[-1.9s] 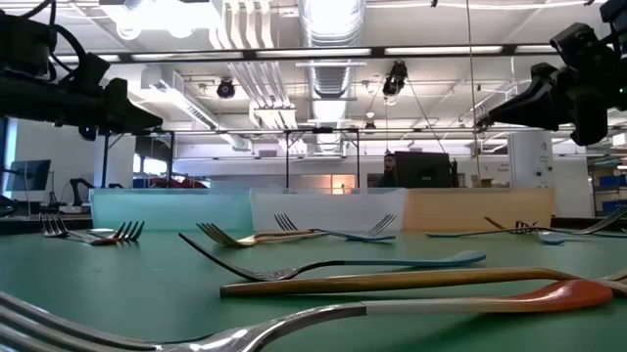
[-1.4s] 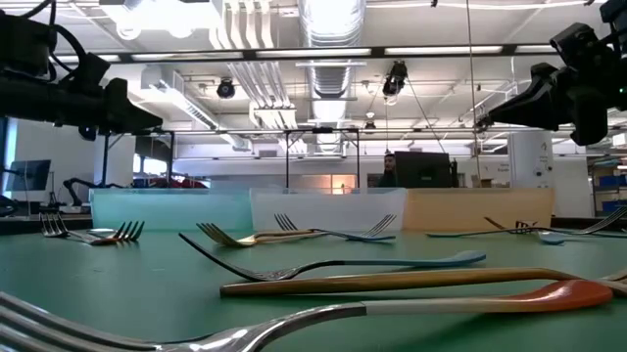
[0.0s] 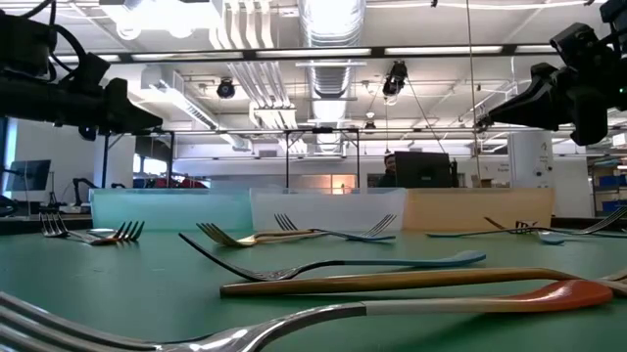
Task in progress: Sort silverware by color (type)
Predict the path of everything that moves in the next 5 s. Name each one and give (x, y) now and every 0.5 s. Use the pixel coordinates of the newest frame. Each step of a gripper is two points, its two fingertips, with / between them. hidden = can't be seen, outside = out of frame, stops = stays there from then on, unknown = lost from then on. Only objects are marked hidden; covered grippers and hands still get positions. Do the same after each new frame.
robot's right gripper: (491, 130)/(489, 128) (487, 124)/(487, 123) (494, 163)/(494, 163) (524, 215)/(526, 216) (538, 181)/(541, 182) (532, 187)/(538, 188) (544, 216)/(551, 216) (524, 214)/(531, 214) (512, 214)/(519, 214) (522, 216)/(538, 215) (534, 235)/(550, 234)

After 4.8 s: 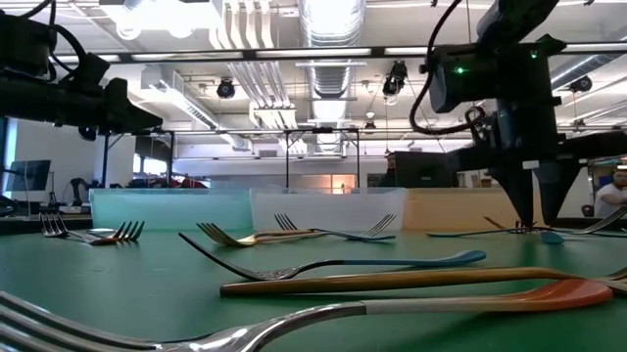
blue-handled fork: (537, 233) (535, 230) (534, 227) (521, 213) (498, 161) (490, 138) (479, 159) hidden hidden hidden hidden
robot's right gripper: (535, 225)/(552, 223) (535, 237)/(541, 236) (531, 232)/(532, 232) (510, 210)/(510, 210) (490, 145)/(490, 145) (470, 111)/(471, 111) (465, 141)/(469, 137) (448, 144)/(459, 137) (494, 181)/(509, 181) (533, 225)/(544, 218) (536, 247)/(543, 243)

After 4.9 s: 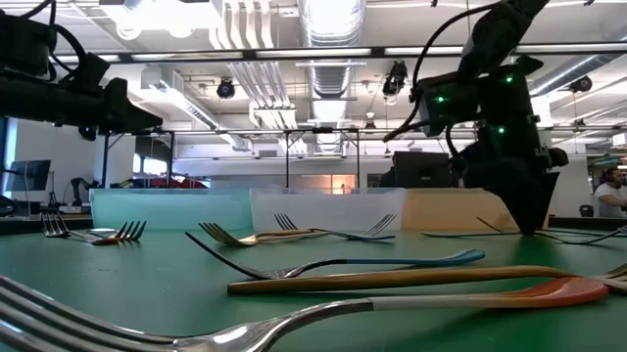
blue-handled fork: (551, 231) (549, 233) (515, 182) (471, 127) (454, 156) hidden hidden hidden hidden hidden hidden
blue-handled fork: (334, 233) (334, 233) (334, 233) (334, 233) (334, 233) (334, 233) (334, 233) (334, 233) (334, 233) (333, 232) (348, 208)
robot's right gripper: (534, 242)/(542, 236) (536, 252)/(536, 252) (485, 168)/(485, 168) (448, 98)/(448, 98) (445, 142)/(447, 138) (413, 143)/(421, 146) (374, 165)/(382, 167) (345, 202)/(355, 201) (334, 230)/(347, 229) (333, 239)/(336, 239) (330, 204)/(331, 204)

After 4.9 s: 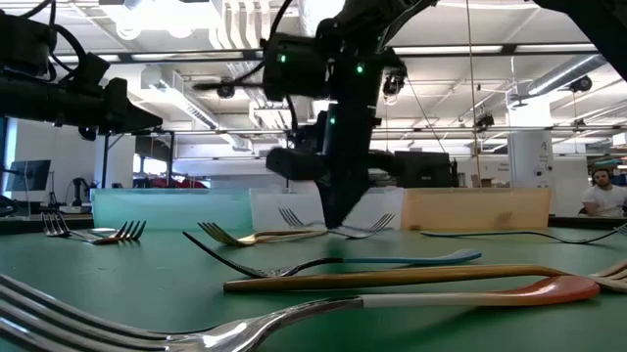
blue-handled fork: (335, 224) (398, 146) (457, 144) (475, 194) hidden hidden hidden hidden hidden hidden hidden
fork with red and white handle: (325, 233) (325, 233) (325, 233) (325, 233) (325, 233) (325, 233) (325, 233) (325, 233) (328, 233) (369, 210) (366, 181)
robot's right gripper: (334, 219)/(335, 219) (399, 131)/(399, 131) (462, 140)/(462, 139) (477, 172)/(479, 167) (456, 170)/(463, 163) (368, 162)/(371, 158) (342, 223)/(337, 213) (337, 240)/(334, 235) (340, 240)/(340, 240) (406, 223)/(406, 223) (392, 174)/(392, 174)

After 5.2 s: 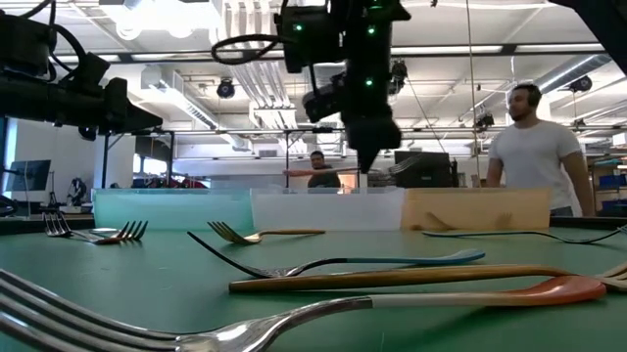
fork with red and white handle: (351, 169) (323, 172) hidden hidden hidden hidden hidden hidden hidden hidden hidden
blue-handled fork: (527, 234) (527, 234) (527, 234) (527, 234) (527, 234) (527, 234) (527, 234) (523, 235) (512, 199) (494, 193) (475, 196)
robot's right gripper: (365, 169)/(365, 169) (331, 167)/(332, 166) (351, 179)/(353, 179) (399, 177)/(401, 176) (455, 195)/(468, 184) (488, 212)/(508, 208) (507, 242)/(519, 236) (500, 244)/(505, 242) (504, 211)/(504, 211) (478, 146)/(478, 146) (470, 176)/(472, 174)

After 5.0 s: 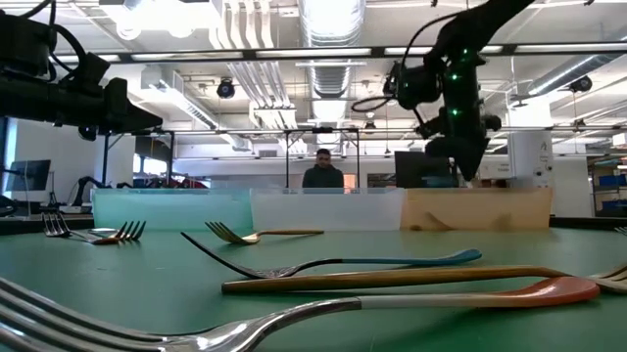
gold fork: hidden hidden hidden hidden hidden hidden hidden hidden (475, 102) (474, 101) (453, 92)
robot's right gripper: (470, 176)/(472, 174) (485, 171)/(497, 169) (563, 179)/(585, 176) outside outside outside outside (586, 152)/(586, 152) (452, 64)/(452, 64) (436, 61)/(436, 61) (409, 46)/(409, 46)

